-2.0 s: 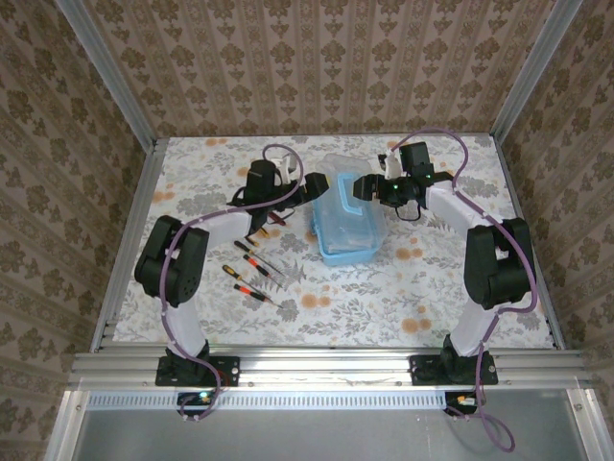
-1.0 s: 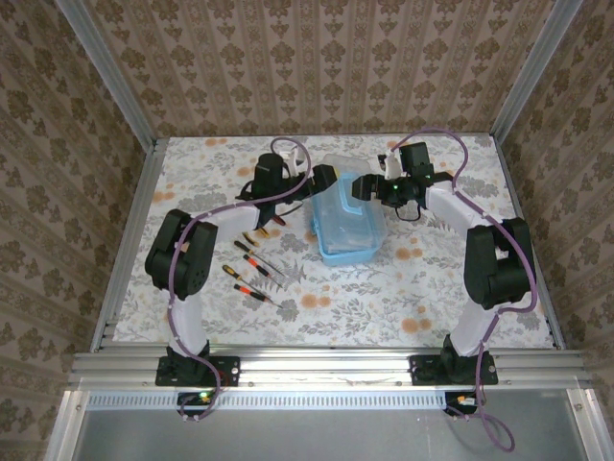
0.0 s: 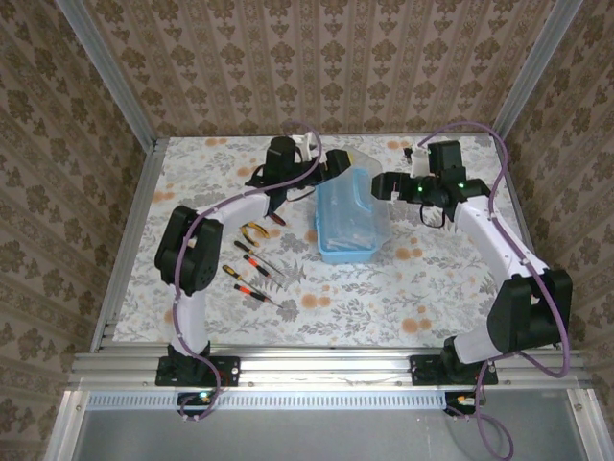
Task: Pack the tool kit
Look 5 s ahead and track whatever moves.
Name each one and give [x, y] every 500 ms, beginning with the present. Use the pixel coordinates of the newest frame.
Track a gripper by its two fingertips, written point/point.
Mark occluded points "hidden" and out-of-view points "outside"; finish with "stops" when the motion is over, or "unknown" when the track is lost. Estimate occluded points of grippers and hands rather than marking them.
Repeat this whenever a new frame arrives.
blue toolbox with clear lid: [352, 206] [355, 205] [358, 205] [361, 206] [366, 211] [371, 215] stops
robot's left gripper: [335, 169]/[352, 160] [344, 163]/[364, 156] [363, 157]/[384, 152] [381, 156]/[405, 152] [377, 165]/[403, 163] [281, 176]/[311, 174] [226, 207]/[256, 199] [238, 198]/[261, 192] [244, 203]/[264, 199] [245, 206]/[261, 203] [253, 201]/[260, 200]
robot's right gripper: [374, 186]/[403, 188] [391, 195]/[419, 201] [414, 190]/[441, 201] [420, 190]/[446, 202] [425, 188]/[450, 201] [405, 188]/[433, 196] [397, 189]/[429, 192] [390, 190]/[422, 190] stops

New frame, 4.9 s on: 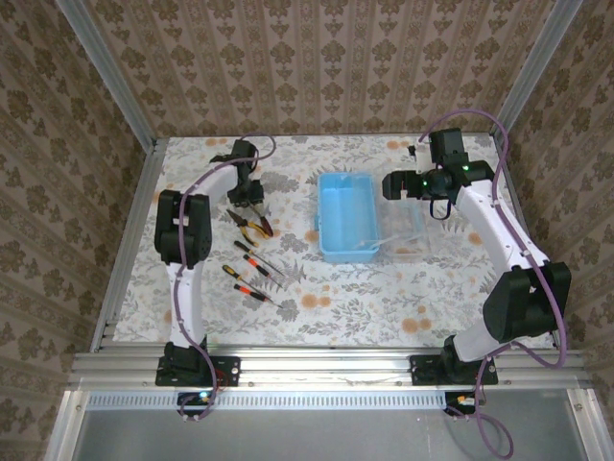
ratchet wrench with red and black handle: [261, 218] [271, 211] [281, 199] [292, 186] [306, 182] [308, 183] [308, 183] [308, 187] [331, 198] [336, 207] [333, 211]
robot's left gripper: [248, 204]/[256, 202] [263, 195]/[269, 194] [276, 191]/[281, 190] [282, 162]/[286, 161] [293, 157]/[296, 156] [296, 155]/[298, 154] [296, 156]/[299, 154] [283, 161]/[297, 156] [229, 203]/[258, 193] [225, 213]/[254, 204] [221, 215]/[250, 204]
robot's right gripper: [388, 189]/[420, 188] [389, 190]/[423, 188] [381, 189]/[415, 185] [342, 191]/[373, 183] [307, 193]/[330, 185] [301, 184]/[319, 179] [301, 186]/[310, 184] [304, 187]/[308, 186] [332, 199]/[336, 197] [333, 209]/[337, 208] [331, 213]/[335, 212]

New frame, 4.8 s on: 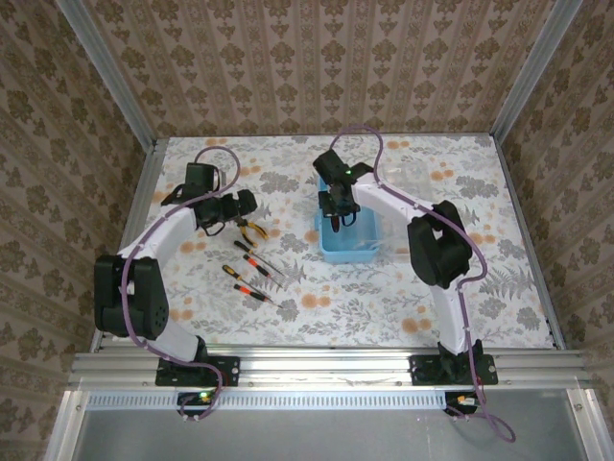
yellow-handled pliers: [248, 227] [248, 227] [248, 227] [248, 227] [248, 227] [248, 227] [247, 228] [246, 228] [247, 225] [256, 219] [271, 207]
robot's left gripper: [221, 216]/[250, 205] [221, 215]/[250, 204] [218, 216]/[247, 205] [217, 222]/[246, 211] [219, 216]/[242, 211] [225, 220]/[245, 217] [235, 217]/[247, 215] [239, 214]/[246, 213] [241, 213]/[246, 212] [256, 203]/[260, 202] [259, 185]/[262, 184]
robot's right gripper: [332, 211]/[336, 210] [330, 213]/[334, 213] [329, 214]/[335, 213] [326, 207]/[337, 205] [315, 194]/[348, 186] [317, 203]/[349, 192] [319, 203]/[351, 192] [320, 202]/[351, 191] [320, 202]/[352, 191] [320, 202]/[351, 191] [312, 204]/[343, 192]

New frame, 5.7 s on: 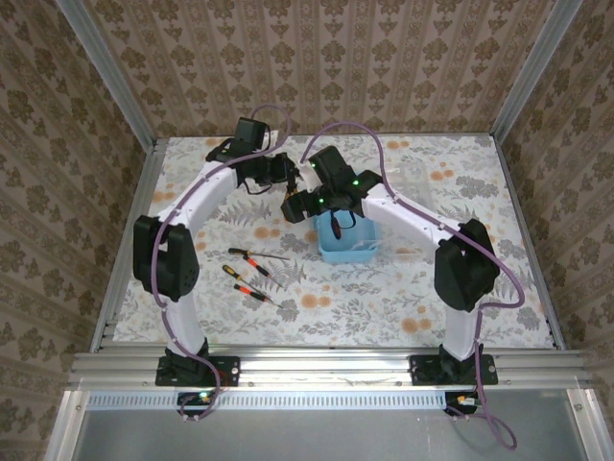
yellow-handled pliers: [293, 189] [302, 188] [310, 186] [332, 179] [369, 183] [374, 199] [367, 202] [369, 209] [370, 216] stops
robot's left gripper: [290, 174]/[293, 173] [291, 165]/[294, 164] [293, 163]/[296, 162] [252, 166]/[274, 160] [243, 182]/[266, 174] [244, 182]/[267, 174] [244, 182]/[268, 174] [243, 182]/[268, 174] [237, 191]/[266, 184] [223, 257]/[254, 248] [230, 256]/[257, 245]
robot's right gripper: [287, 210]/[309, 200] [292, 204]/[304, 199] [302, 198]/[305, 197] [337, 194]/[341, 193] [374, 198]/[379, 198] [379, 213]/[383, 213] [371, 213]/[375, 213] [367, 209]/[374, 208] [352, 209]/[378, 206] [345, 209]/[375, 201] [348, 205]/[379, 195]

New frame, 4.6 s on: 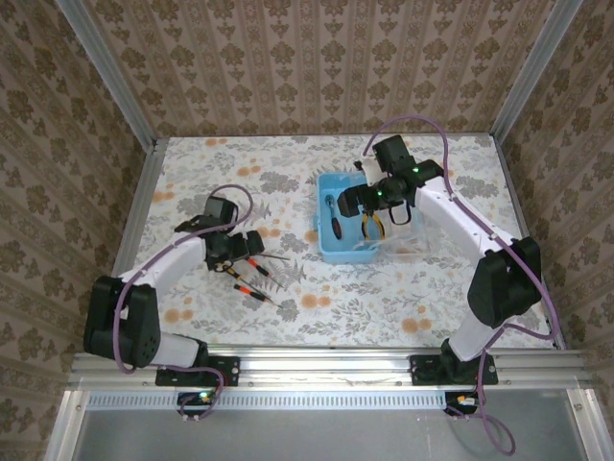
thin file with black handle: [254, 254] [254, 255] [254, 256] [255, 255] [257, 254] [258, 252] [258, 252] [258, 252] [257, 252] [258, 249] [275, 224]
orange and black precision screwdriver: [260, 269] [260, 269] [260, 269] [260, 269] [259, 269] [259, 270] [259, 270] [259, 270] [255, 272] [246, 277] [246, 277]
orange and black precision screwdriver: [254, 295] [254, 295] [254, 295] [254, 295] [254, 295] [254, 295] [254, 295] [254, 295] [254, 296] [251, 300] [244, 310]
robot's left gripper: [225, 259]/[256, 249] [232, 254]/[257, 243] [235, 248]/[253, 240] [236, 246]/[247, 243] [243, 237]/[249, 235] [251, 225]/[261, 221] [251, 212]/[264, 208] [245, 228]/[261, 224] [248, 239]/[260, 236] [251, 236]/[255, 236] [271, 204]/[275, 203]
robot's right gripper: [343, 207]/[373, 199] [349, 204]/[380, 194] [356, 201]/[388, 191] [363, 202]/[396, 191] [368, 201]/[402, 190] [369, 198]/[403, 186] [370, 202]/[404, 189] [370, 204]/[403, 192] [367, 205]/[400, 192] [367, 205]/[400, 193] [363, 198]/[395, 186]

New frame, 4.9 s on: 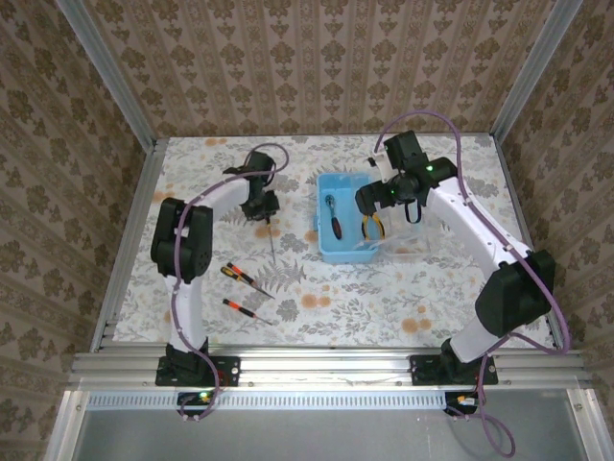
thin file with black handle: [270, 231] [296, 195] [327, 179] [335, 179] [360, 177] [395, 180] [395, 191] [396, 195] stops
robot's left gripper: [265, 215]/[269, 214] [292, 175]/[295, 173] [323, 158]/[325, 157] [329, 155]/[331, 154] [302, 166]/[324, 155] [230, 207]/[261, 197] [223, 218]/[255, 209] [223, 218]/[255, 209] [213, 225]/[247, 218] [205, 272]/[239, 264] [223, 307]/[249, 297]
robot's right gripper: [365, 202]/[397, 189] [341, 195]/[370, 186] [322, 194]/[339, 189] [330, 189]/[331, 188] [343, 187]/[344, 187] [397, 188]/[398, 188] [396, 200]/[397, 200] [394, 201]/[399, 200] [386, 196]/[410, 193] [383, 189]/[418, 183] [378, 190]/[412, 184]

